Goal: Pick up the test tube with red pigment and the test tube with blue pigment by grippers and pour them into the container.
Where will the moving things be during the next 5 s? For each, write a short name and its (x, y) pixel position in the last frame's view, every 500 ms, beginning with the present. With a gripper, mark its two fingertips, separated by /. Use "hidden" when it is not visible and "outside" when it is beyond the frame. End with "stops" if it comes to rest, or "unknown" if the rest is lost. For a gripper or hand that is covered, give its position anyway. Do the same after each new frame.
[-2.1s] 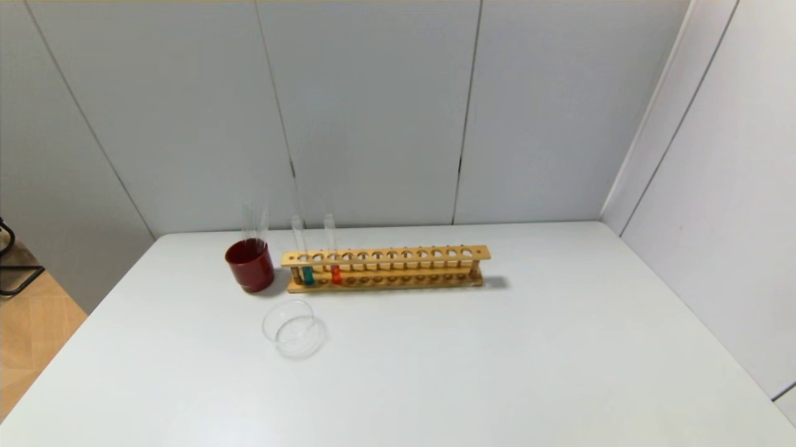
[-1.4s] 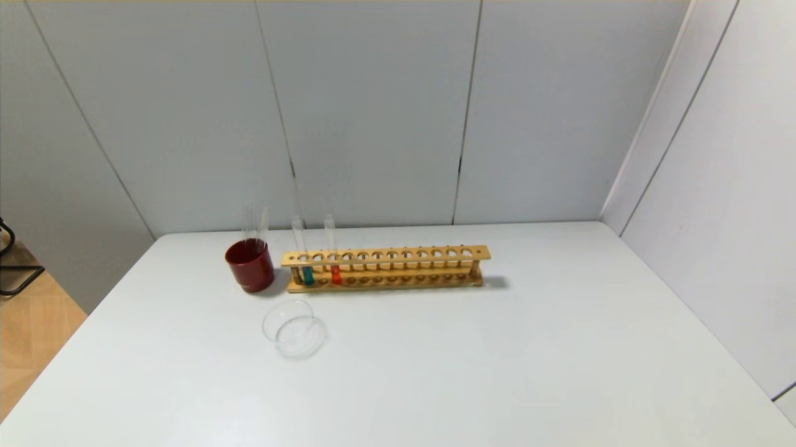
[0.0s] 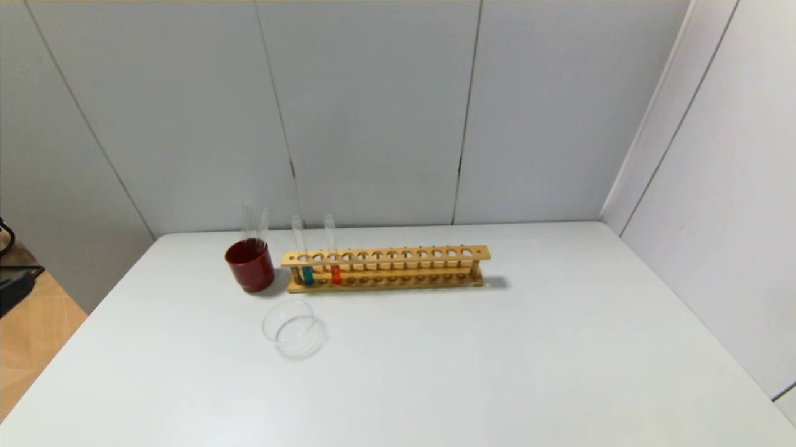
robot's left gripper: outside/(19, 270) (107, 185)/(167, 204) (202, 212)/(243, 231) (246, 228)/(281, 246) (270, 237)/(303, 254) (277, 236)/(310, 251) (286, 235)/(318, 250) (286, 233)/(319, 245) (288, 232)/(321, 244) (295, 235)/(318, 244) (306, 238)/(311, 240)

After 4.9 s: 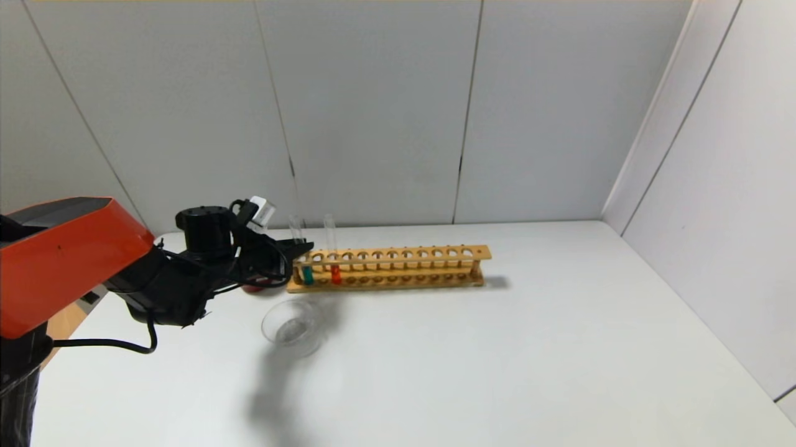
test tube with blue pigment: (301, 251) (297, 237) (273, 177) (231, 149) (173, 224) (151, 291) (165, 311) (193, 315) (208, 317) (215, 316) (218, 313)
robot's left gripper: (306, 239)/(313, 242) (302, 226)/(308, 228) (293, 163)/(299, 165) (246, 117)/(254, 120) (183, 203)/(192, 210) (174, 281)/(179, 291) (182, 301)/(185, 311) (214, 295)/(217, 304) (223, 303)/(225, 312) (230, 304)/(232, 313) (230, 294)/(230, 303)

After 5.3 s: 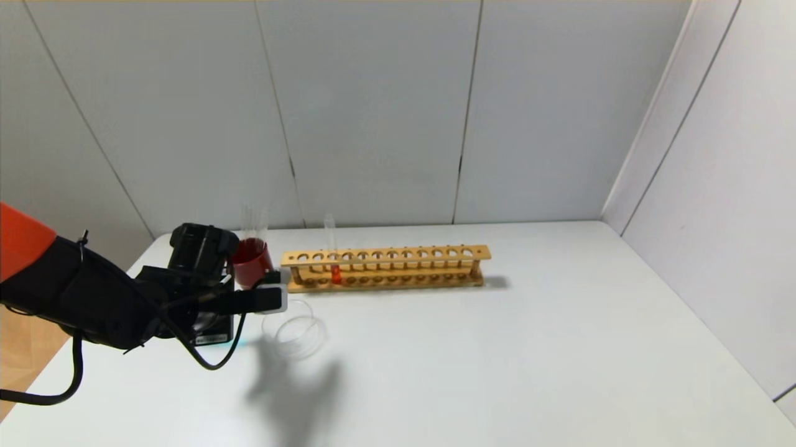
test tube with blue pigment: (219, 312) (219, 311) (220, 311) (222, 309) (227, 302) (231, 298) (231, 297) (227, 295) (224, 291) (224, 288) (224, 284)
robot's left gripper: (232, 294)/(232, 303) (231, 296)/(231, 305) (232, 297)/(231, 306) (230, 296)/(229, 305) (236, 293)/(235, 302) (239, 284)/(238, 293) (241, 284)/(239, 293) (238, 281)/(235, 290) (231, 282)/(227, 291) (232, 278)/(228, 286) (234, 275)/(229, 284)

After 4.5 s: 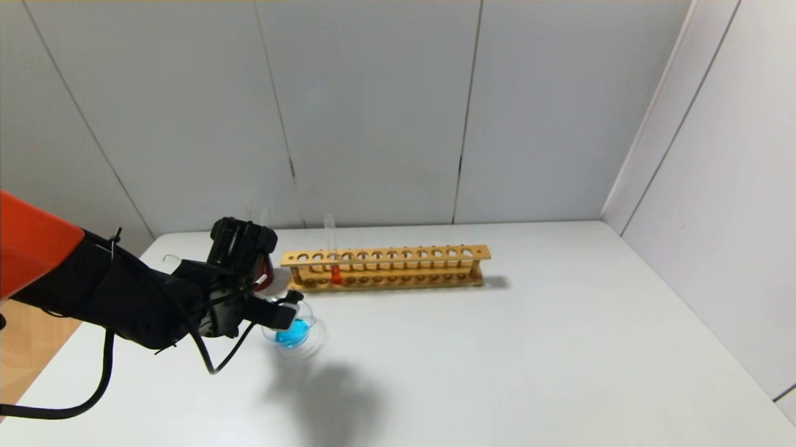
test tube with blue pigment: (224, 288) (224, 284) (219, 272) (212, 239) (225, 205) (219, 198) (224, 210) (230, 224) (235, 234) (237, 239) (239, 243)
robot's left gripper: (232, 277)/(228, 286) (234, 276)/(230, 284) (233, 257)/(230, 267) (224, 232)/(231, 240) (223, 189)/(234, 191) (213, 183)/(223, 183) (213, 193)/(222, 192) (219, 207)/(227, 206) (224, 214)/(233, 213) (205, 212)/(244, 207) (179, 168)/(241, 166)

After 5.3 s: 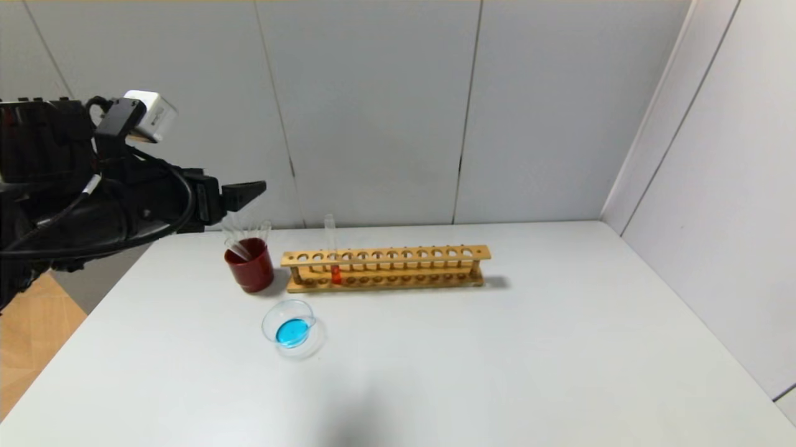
test tube with red pigment: (332, 250) (332, 250) (332, 250) (332, 250) (332, 250) (332, 250) (332, 249) (332, 226) (318, 178) (268, 215) (217, 267)
robot's left gripper: (201, 169)/(259, 179) (240, 212)/(285, 243) (264, 235)/(303, 268) (296, 228)/(332, 254) (312, 223)/(347, 246) (319, 227)/(353, 243) (337, 234)/(347, 239) (338, 215)/(344, 218) (322, 152)/(329, 155) (247, 200)/(254, 207) (218, 259)/(223, 268)

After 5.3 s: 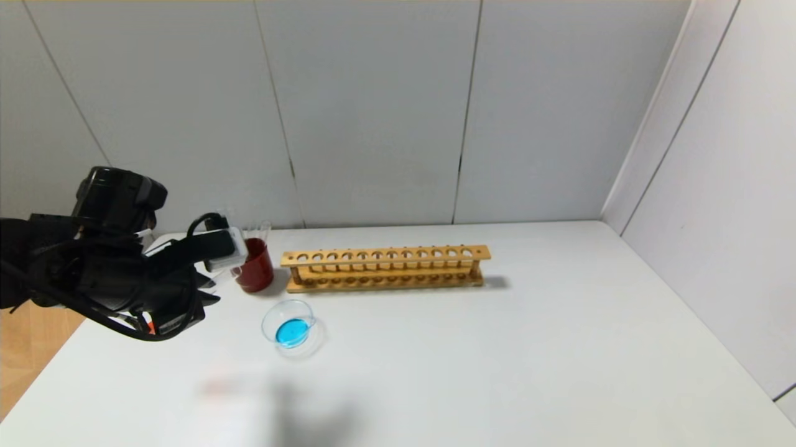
test tube with red pigment: (189, 294) (191, 309) (206, 312) (208, 310) (215, 308) (216, 311) (220, 313) (220, 313) (220, 313) (222, 316) (223, 319)
robot's left gripper: (211, 282)/(215, 292) (216, 299)/(217, 308) (228, 301)/(229, 310) (227, 296)/(228, 305) (237, 295)/(237, 304) (235, 300)/(235, 310) (238, 302)/(237, 311) (238, 303)/(238, 312) (238, 303)/(238, 312) (243, 305)/(242, 314) (241, 309)/(239, 319)

